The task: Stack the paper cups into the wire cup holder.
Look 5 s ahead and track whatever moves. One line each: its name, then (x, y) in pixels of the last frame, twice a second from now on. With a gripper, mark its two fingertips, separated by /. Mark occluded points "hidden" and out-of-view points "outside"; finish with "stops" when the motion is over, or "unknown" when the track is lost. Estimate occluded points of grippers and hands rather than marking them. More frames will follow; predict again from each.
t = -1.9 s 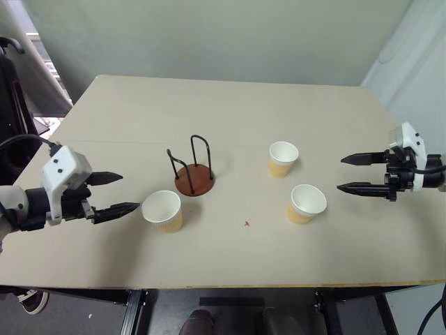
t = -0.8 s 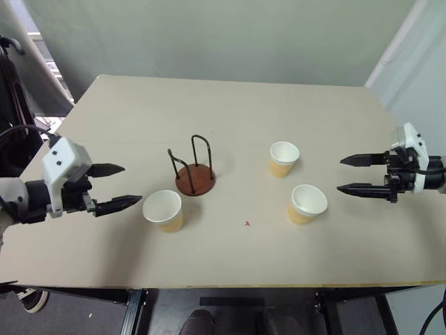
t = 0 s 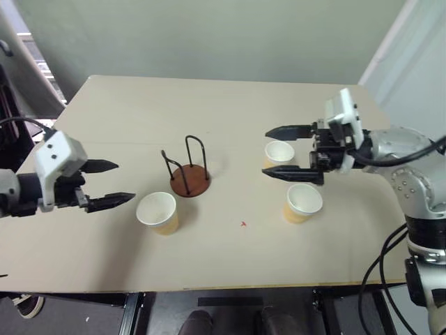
wire cup holder with wooden base: (188, 172) (193, 171) (193, 171) (193, 171) (201, 169) (208, 167) (231, 189) (251, 213) (251, 219) stops
yellow and white paper cup: (302, 203) (307, 204) (307, 204) (307, 204) (308, 205) (309, 205) stops
yellow and white paper cup: (279, 158) (284, 159) (284, 159) (284, 159) (285, 159) (286, 159) (288, 160) stops
yellow and white paper cup: (158, 213) (163, 211) (163, 211) (163, 211) (164, 210) (166, 210) (169, 210) stops
left gripper: (119, 166)/(136, 195) (139, 156)/(157, 184) (155, 149)/(174, 172) (169, 149)/(186, 168) (185, 150)/(195, 161) (198, 151)/(200, 155) (222, 170)/(224, 174) (244, 191)/(245, 195) (245, 198)/(246, 202) (244, 191)/(247, 212) (226, 184)/(228, 211)
right gripper: (265, 135)/(261, 170) (262, 147)/(263, 181) (293, 141)/(298, 178) (324, 143)/(320, 174) (330, 145)/(325, 174) (332, 147)/(326, 176) (330, 150)/(325, 180) (330, 153)/(324, 182) (327, 165)/(325, 196) (327, 170)/(328, 204) (324, 176)/(325, 210)

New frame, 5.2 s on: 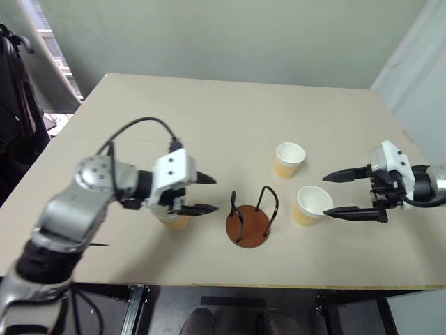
yellow and white paper cup: (312, 205) (312, 203) (313, 201) (304, 196) (259, 184) (243, 211) (246, 213) (248, 213) (249, 213) (246, 213) (244, 213)
yellow and white paper cup: (289, 161) (287, 160) (286, 160) (284, 160) (282, 159) (280, 159) (282, 159) (285, 158) (284, 154) (269, 149) (257, 178)
yellow and white paper cup: (171, 209) (168, 210) (167, 210) (165, 210) (162, 211) (161, 211) (163, 211) (165, 209) (165, 209) (163, 209) (161, 210)
left gripper: (217, 182)/(219, 209) (186, 182)/(189, 209) (168, 185)/(173, 214) (154, 188)/(160, 218) (156, 188)/(162, 216) (156, 191)/(162, 220) (156, 191)/(162, 219) (155, 191)/(162, 219) (155, 194)/(162, 221) (150, 197)/(157, 224) (126, 176)/(135, 208)
right gripper: (322, 179)/(323, 212) (321, 188)/(319, 214) (320, 195)/(315, 213) (311, 199)/(304, 211) (270, 188)/(265, 202) (253, 190)/(268, 211) (263, 178)/(272, 201) (278, 167)/(279, 182) (290, 155)/(283, 168) (291, 147)/(276, 171) (270, 179)/(264, 198)

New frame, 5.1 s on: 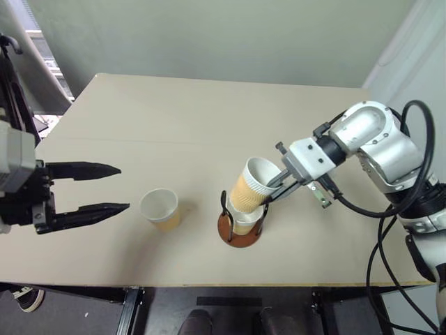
wire cup holder with wooden base: (241, 220) (242, 220) (243, 220) (246, 220) (244, 220) (244, 220) (244, 220) (247, 220) (251, 220) (254, 220) (255, 220)
yellow and white paper cup: (244, 213) (245, 213) (246, 212) (248, 213) (246, 212) (246, 212) (247, 212) (249, 212) (254, 212) (258, 212) (259, 212)
yellow and white paper cup: (254, 184) (250, 195) (248, 203) (249, 207) (247, 206) (247, 206) (247, 206) (250, 206) (255, 206) (258, 207) (260, 207)
yellow and white paper cup: (160, 210) (161, 210) (163, 210) (165, 208) (162, 209) (163, 207) (173, 187) (203, 164) (244, 169) (259, 179) (260, 192)
left gripper: (121, 172)/(130, 205) (125, 178)/(134, 209) (127, 184)/(135, 214) (143, 196)/(149, 223) (167, 204)/(169, 226) (172, 209)/(175, 222) (177, 190)/(184, 200) (203, 167)/(211, 180) (242, 174)/(247, 188) (258, 185)/(260, 198) (264, 191)/(255, 211)
right gripper: (266, 186)/(261, 204) (261, 175)/(265, 202) (259, 158)/(274, 196) (308, 138)/(322, 184) (337, 139)/(350, 192) (336, 145)/(350, 197) (341, 142)/(355, 195) (345, 138)/(359, 193) (347, 138)/(356, 195) (351, 142)/(356, 198) (352, 148)/(357, 204)

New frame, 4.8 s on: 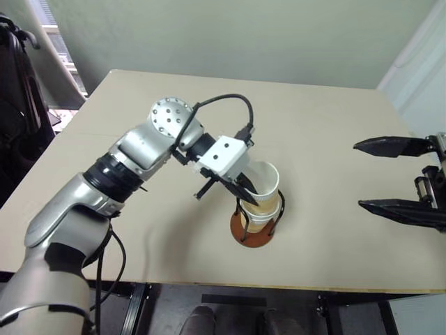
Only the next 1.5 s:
yellow and white paper cup: (259, 186) (261, 202) (255, 202) (256, 201)
left gripper: (257, 193)/(259, 205) (274, 187)/(249, 220) (175, 166)/(175, 199) (122, 188)/(135, 212)
right gripper: (353, 147)/(358, 202) (352, 151)/(356, 205) (353, 169)/(354, 208) (371, 165)/(367, 195)

